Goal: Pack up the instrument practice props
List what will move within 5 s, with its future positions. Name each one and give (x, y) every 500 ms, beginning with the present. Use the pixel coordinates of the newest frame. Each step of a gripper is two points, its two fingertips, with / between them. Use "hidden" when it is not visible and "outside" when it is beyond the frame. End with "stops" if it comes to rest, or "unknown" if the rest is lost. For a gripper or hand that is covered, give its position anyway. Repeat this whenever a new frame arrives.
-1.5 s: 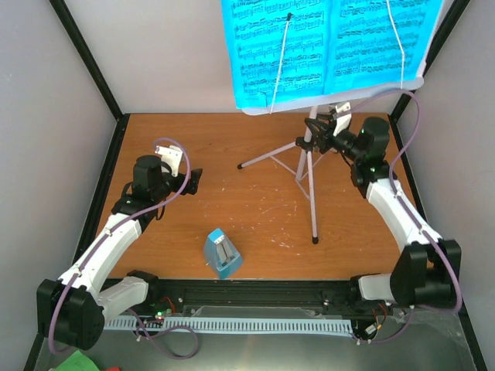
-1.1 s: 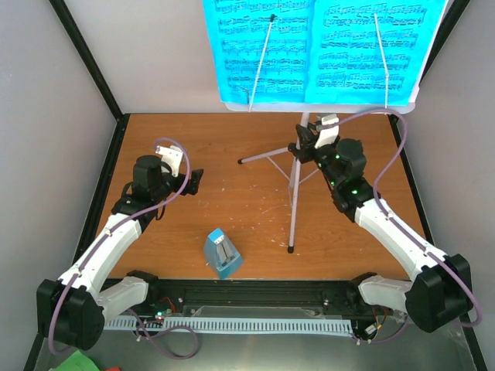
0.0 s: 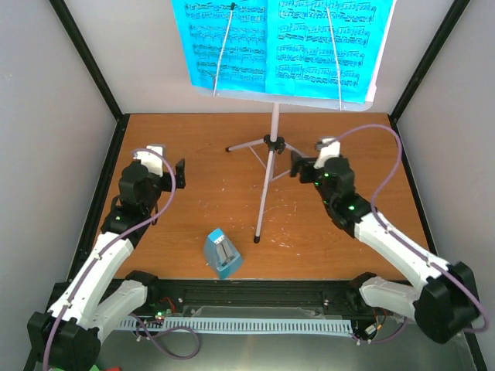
blue sheet music page: (327, 44) (327, 44) (327, 44) (327, 44) (327, 44) (327, 44) (327, 43) (328, 42) (329, 42) (325, 41) (264, 37)
robot's left gripper: (150, 157)/(182, 160) (169, 140)/(196, 147) (193, 120)/(211, 128) (237, 79)/(251, 91) (253, 63)/(267, 72) (264, 56)/(273, 61) (275, 57)/(282, 61) (280, 57)/(281, 58) (281, 56)/(281, 56) (277, 54)/(277, 54) (215, 46)/(215, 46)
robot's right gripper: (292, 151)/(322, 149) (383, 120)/(417, 132) (379, 83)/(404, 74) (348, 79)/(360, 75) (330, 70)/(342, 67) (326, 67)/(337, 64) (323, 65)/(333, 62) (324, 59)/(333, 57) (327, 54)/(327, 54) stops

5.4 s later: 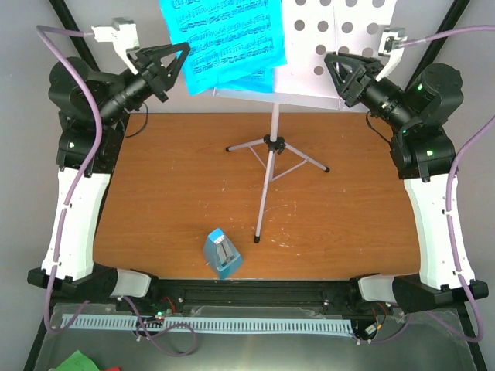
blue sheet music page: (224, 32) (207, 90) (198, 149) (199, 183) (194, 196) stops
robot's left gripper: (186, 45)/(186, 45) (159, 86)/(159, 86) (179, 181)/(179, 180) (181, 205)/(182, 204) (162, 207)/(180, 193) (144, 153)/(163, 146) (176, 90)/(194, 95) (206, 53)/(217, 59) (223, 52)/(230, 56) (229, 54)/(231, 55) (230, 56)/(231, 56)
robot's right gripper: (327, 57)/(333, 56) (332, 65)/(349, 58) (333, 83)/(353, 76) (341, 91)/(364, 82) (338, 93)/(362, 84) (313, 91)/(331, 79) (255, 78)/(284, 68) (257, 63)/(280, 57) (256, 58)/(274, 54) (253, 47)/(265, 45) (259, 41)/(259, 41)

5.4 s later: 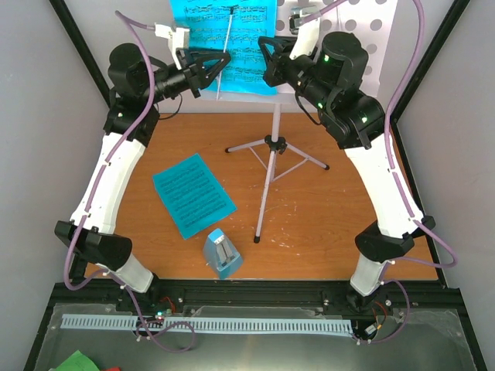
torn blue sheet music page: (227, 39) (310, 33) (369, 41) (321, 52) (265, 66) (253, 75) (245, 87) (231, 120) (217, 153) (205, 188) (201, 194)
robot's left gripper: (229, 57)/(230, 57) (228, 55)/(229, 55) (228, 53)/(231, 55) (215, 72)/(228, 85) (214, 77)/(221, 103) (215, 88)/(215, 100) (214, 98)/(214, 99) (217, 135)/(217, 135) (196, 179)/(196, 179) (189, 194)/(189, 194) (178, 207)/(191, 194)
robot's right gripper: (262, 39)/(263, 39) (334, 36)/(334, 36) (385, 49)/(385, 49) (348, 69)/(349, 69) (302, 103)/(302, 103) (293, 117)/(294, 116) (291, 118)/(291, 117) (283, 134)/(305, 105) (305, 136)/(334, 111) (308, 134)/(339, 111) (307, 152)/(337, 131)

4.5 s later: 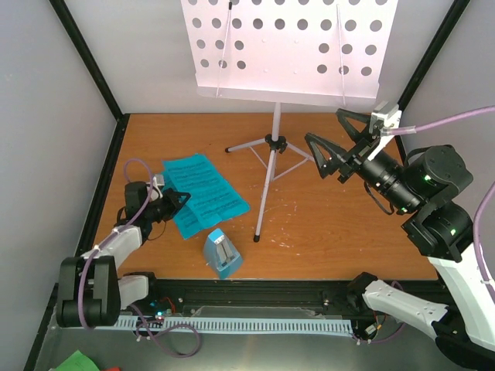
pink tripod music stand: (282, 88) (282, 88) (282, 88) (282, 88) (282, 88) (282, 88) (282, 88) (281, 88) (274, 87) stops
robot's left gripper: (189, 195)/(189, 195) (177, 206)/(191, 193) (147, 165)/(170, 155) (134, 156)/(163, 151) (131, 159)/(161, 156) (132, 158)/(162, 155) (133, 159)/(163, 156) (135, 159)/(164, 157) stops
robot's right gripper: (308, 134)/(339, 111) (308, 153)/(337, 132) (300, 161)/(330, 152) (299, 181)/(323, 186) (297, 163)/(310, 168) (287, 148)/(293, 151) (281, 148)/(285, 150) (282, 148)/(283, 149) (278, 149)/(279, 148) (276, 147)/(277, 145) (271, 157)/(287, 138)

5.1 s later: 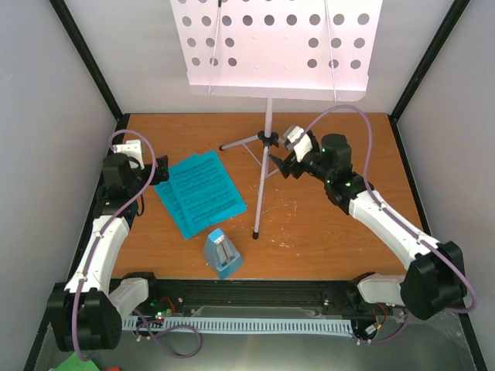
robot's right gripper: (270, 156)/(289, 134) (269, 153)/(287, 152) (276, 133)/(283, 150) (274, 137)/(277, 155) (276, 140)/(276, 144) (275, 140)/(276, 147) (277, 141)/(277, 143) (282, 143)/(284, 143) (277, 144)/(279, 142) (272, 154)/(293, 140) (278, 143)/(289, 157)

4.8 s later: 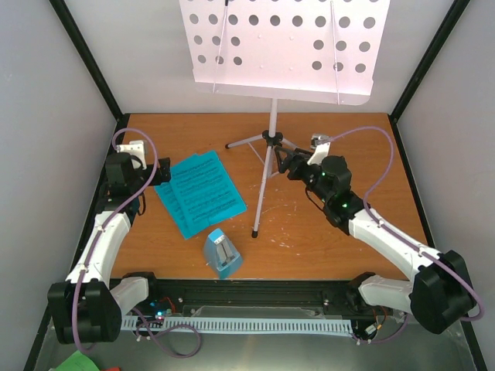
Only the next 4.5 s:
robot's left gripper: (140, 162)/(168, 160) (140, 162)/(168, 160) (140, 162)/(168, 160) (140, 162)/(168, 160) (140, 162)/(168, 160) (140, 161)/(169, 159) (185, 158)/(205, 165) (241, 164)/(251, 169) (253, 161)/(262, 165) (261, 161)/(268, 164)
robot's right gripper: (276, 148)/(295, 149) (281, 141)/(285, 160) (279, 140)/(277, 156) (279, 142)/(278, 146) (279, 143)/(279, 144) (295, 143)/(293, 154) (300, 118)/(302, 118) (282, 105)/(285, 99) (273, 102)/(274, 94) (269, 96)/(271, 90)

